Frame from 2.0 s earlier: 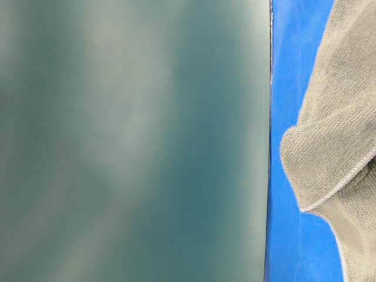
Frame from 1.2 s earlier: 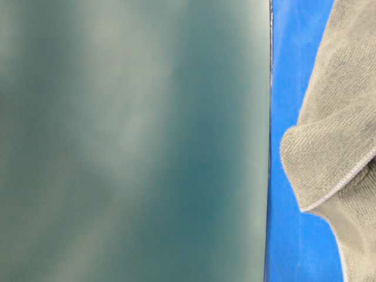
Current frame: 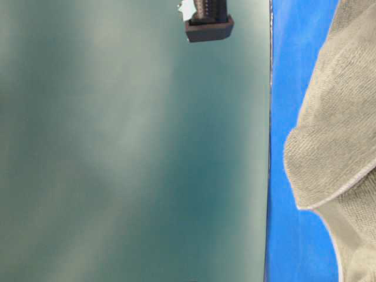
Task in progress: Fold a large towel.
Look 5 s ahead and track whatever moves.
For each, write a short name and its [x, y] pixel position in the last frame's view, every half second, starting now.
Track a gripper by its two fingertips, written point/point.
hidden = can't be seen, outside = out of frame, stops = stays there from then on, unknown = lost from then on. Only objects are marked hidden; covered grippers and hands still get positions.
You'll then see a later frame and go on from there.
large grey-beige towel: [343, 146] [292, 143] [216, 134] [169, 132] [142, 130] [145, 140] [191, 141] [202, 140] [237, 142] [273, 140] [325, 142]
left gripper: outside outside outside [20, 268]/[24, 270] outside outside outside outside [112, 270]/[115, 275] outside outside

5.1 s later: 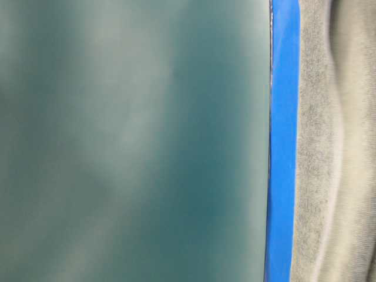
large grey-beige towel: [336, 142] [336, 142] [336, 142] [336, 142] [337, 142] [324, 142] [291, 141] [254, 145] [218, 136] [182, 124] [173, 7]
right gripper: outside outside outside outside outside outside outside outside outside [93, 91]/[96, 87] [77, 8]/[79, 5]

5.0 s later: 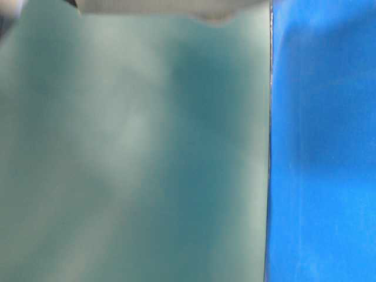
large grey-beige towel: [173, 7] [197, 14] [289, 80] [315, 113] [323, 119] [330, 129] [330, 129] [330, 128] [315, 121] [300, 114] [288, 107]
left gripper: outside outside [367, 210]/[374, 216] [362, 202]/[374, 212] [293, 215]/[305, 226] [215, 229]/[224, 238] [236, 191]/[240, 194] [282, 183]/[285, 186] [248, 181]/[250, 184] [215, 180]/[218, 184] [214, 207]/[218, 212]
right gripper: [77, 8]/[79, 5] [135, 41]/[137, 37] [177, 138]/[180, 133] [183, 147]/[186, 142] [174, 118]/[177, 114] [174, 73]/[177, 69] [243, 62]/[246, 58] [287, 90]/[289, 85] [253, 83]/[255, 79] [219, 75]/[221, 71] [204, 41]/[207, 37]

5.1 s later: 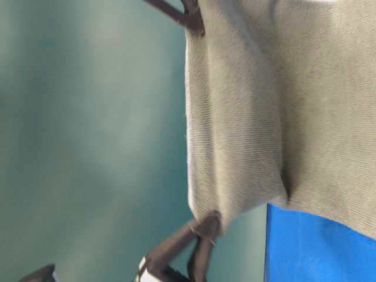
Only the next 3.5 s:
large grey-beige towel: [285, 106] [335, 125] [345, 129] stops

